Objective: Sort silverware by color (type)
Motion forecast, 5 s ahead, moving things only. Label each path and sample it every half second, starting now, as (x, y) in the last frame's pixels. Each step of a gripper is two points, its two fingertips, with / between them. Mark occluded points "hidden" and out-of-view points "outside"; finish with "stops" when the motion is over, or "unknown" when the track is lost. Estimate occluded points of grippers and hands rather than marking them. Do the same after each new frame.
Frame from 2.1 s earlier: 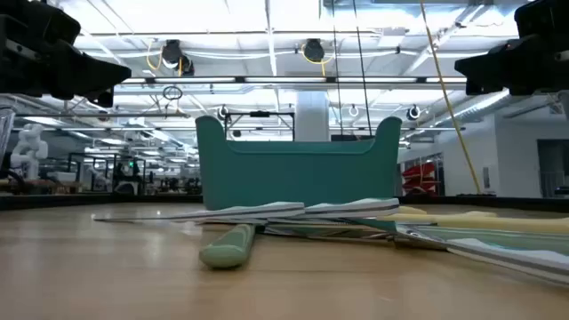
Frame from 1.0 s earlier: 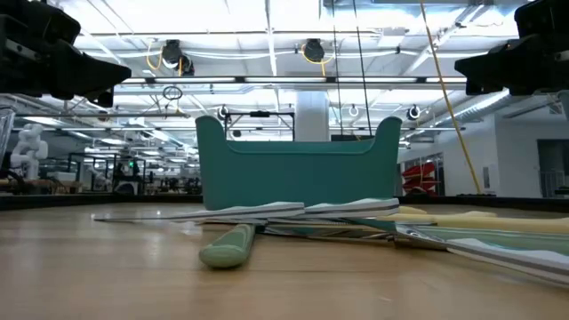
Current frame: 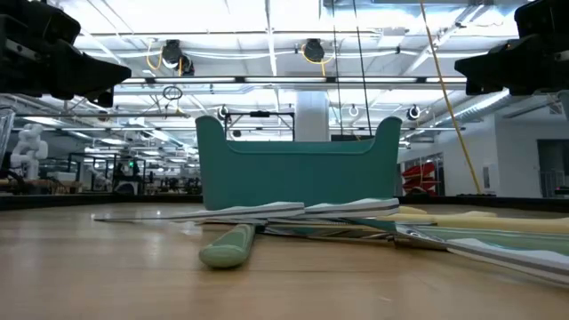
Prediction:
robot's left gripper: (128, 73)/(128, 73) (128, 73)/(128, 73) (128, 73)/(128, 73) (128, 73)/(128, 73) (128, 73)/(128, 73) (129, 72)/(129, 72) (126, 68)/(126, 68) (124, 38)/(124, 38) outside outside outside
robot's right gripper: (458, 68)/(458, 68) (458, 68)/(458, 68) (458, 68)/(458, 68) (458, 54)/(458, 54) (456, 45)/(456, 45) (407, 2)/(407, 2) (354, 38)/(354, 38) (356, 78)/(356, 83) (372, 61)/(369, 72) (335, 85)/(333, 105) (338, 145)/(339, 153)

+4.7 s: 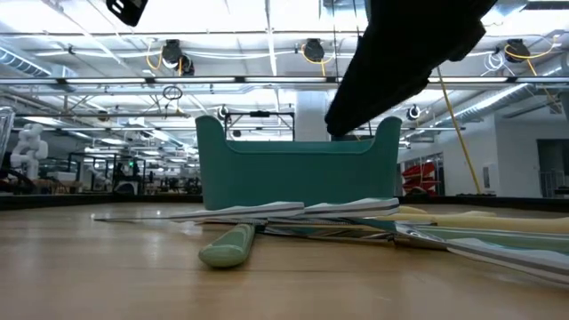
white-handled table knife: (300, 212) (300, 212) (300, 212) (300, 212) (298, 213) (295, 193) (299, 113) (306, 62) (311, 51) (317, 40) (304, 37)
white-handled table knife: (206, 214) (206, 214) (206, 214) (206, 214) (204, 212) (196, 213) (191, 214) stops
knife with white and teal patterned handle: (462, 246) (462, 246) (462, 246) (462, 246) (456, 237) (451, 238) (444, 242) stops
yellow-handled table knife: (431, 224) (431, 224) (431, 224) (431, 224) (422, 223) stops
robot's right gripper: (327, 118)/(330, 130) (336, 152)/(337, 158) (336, 180)/(339, 180) (338, 180)/(344, 183) (335, 220)/(343, 218) (346, 203)/(348, 202) (345, 117)/(346, 119) (376, 40)/(375, 44) (391, 49)/(390, 52) (388, 44)/(387, 47) (372, 46)/(371, 49)

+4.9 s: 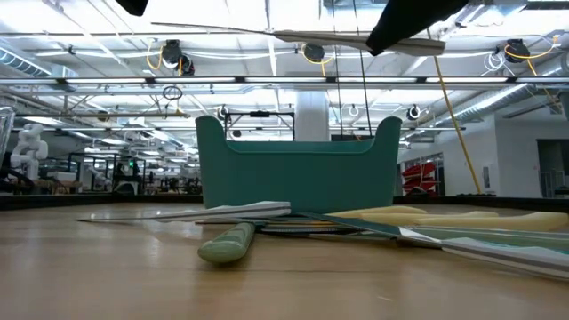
white-handled table knife: (304, 37) hidden hidden hidden (297, 68) (293, 118) (298, 140) (304, 152) hidden hidden hidden
robot's right gripper: (367, 44)/(367, 47) outside outside outside (342, 74)/(342, 74) (335, 112)/(334, 112) (343, 135)/(342, 134) (336, 145)/(335, 145) (343, 160)/(342, 159) (334, 147)/(334, 147) (323, 78)/(322, 84)

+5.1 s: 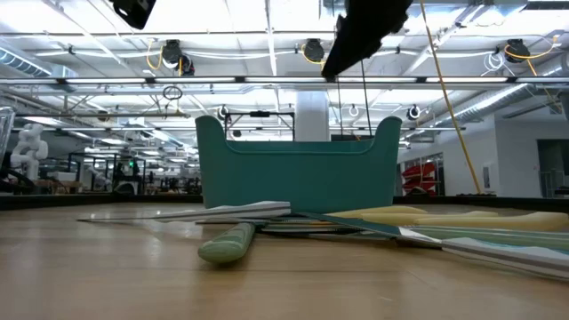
white-handled table knife: (191, 214) (191, 214) (191, 214) (190, 214) (180, 212) (166, 204) (157, 189) (151, 180) (149, 165) (149, 146) (149, 145)
knife with white and teal patterned handle: (441, 243) (441, 243) (441, 243) (441, 243) (443, 244) (444, 238) (442, 225) (437, 230) (429, 244) (425, 249) (425, 249)
yellow-handled table knife: (418, 223) (418, 223) (418, 223) (418, 223) (422, 222) (409, 213) (379, 199) (369, 192) (353, 183) (339, 174) (337, 174)
robot's left gripper: outside (192, 13)/outside (185, 61)/(174, 46) (171, 56)/(157, 38) (171, 56)/(157, 39) (171, 56)/(157, 39) (171, 57)/(157, 40) (169, 91)/(153, 79) (188, 133)/(164, 124) (189, 149)/(169, 143) (172, 162)/(166, 162)
robot's right gripper: (324, 73)/(323, 79) (343, 34)/(340, 45) (251, 118)/(259, 125) (247, 181)/(262, 184) (254, 222)/(264, 218) (256, 221)/(261, 219) (250, 189)/(255, 190) (250, 188)/(253, 188) (248, 182)/(251, 180) (231, 161)/(235, 159) (231, 160)/(235, 158)

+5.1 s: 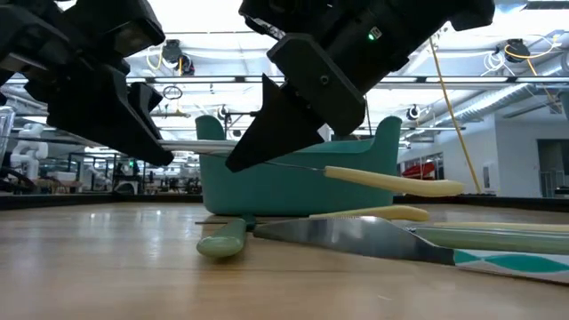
white-handled table knife: (149, 145) (153, 132) (159, 101) (160, 94) (160, 94) (162, 95) (172, 102) (213, 112) (248, 117) (273, 117) (298, 118)
yellow-handled table knife: (337, 173) (365, 220) stops
robot's left gripper: (172, 162)/(168, 162) (181, 147)/(178, 146) (189, 112)/(185, 111) (188, 110)/(184, 109) (189, 110)/(186, 109) (191, 111)/(187, 109) (201, 108)/(188, 101) (229, 57)/(218, 33) (238, 32)/(227, 5) (261, 57)/(257, 44) (267, 83)/(263, 73)
robot's right gripper: (231, 160)/(235, 158) (246, 184)/(253, 181) (279, 145)/(285, 149) (289, 115)/(297, 123) (254, 86)/(267, 97) (258, 101)/(261, 104) (261, 105)/(264, 106) (290, 128)/(292, 128) (343, 62)/(343, 63) (356, 82)/(356, 82) (361, 103)/(360, 102)

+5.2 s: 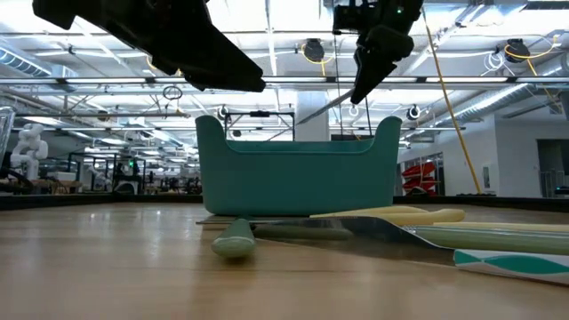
white-handled table knife: (309, 118) (310, 129) (314, 144) (315, 152) (317, 154) hidden hidden hidden hidden hidden hidden
robot's left gripper: (265, 87)/(261, 77) (259, 85)/(257, 67) (254, 101)/(254, 81) (256, 97)/(256, 76) (256, 97)/(256, 76) (255, 97)/(255, 76) (254, 100)/(253, 80) (249, 97)/(248, 74) (222, 77)/(216, 44) (171, 41)/outside (134, 16)/outside
robot's right gripper: (353, 104)/(353, 103) (351, 119)/(350, 119) (347, 133)/(346, 132) (346, 149)/(344, 148) (347, 150)/(345, 149) (349, 151)/(347, 149) (344, 108)/(343, 110) (370, 69)/(364, 76) (444, 1)/(426, 23) outside outside

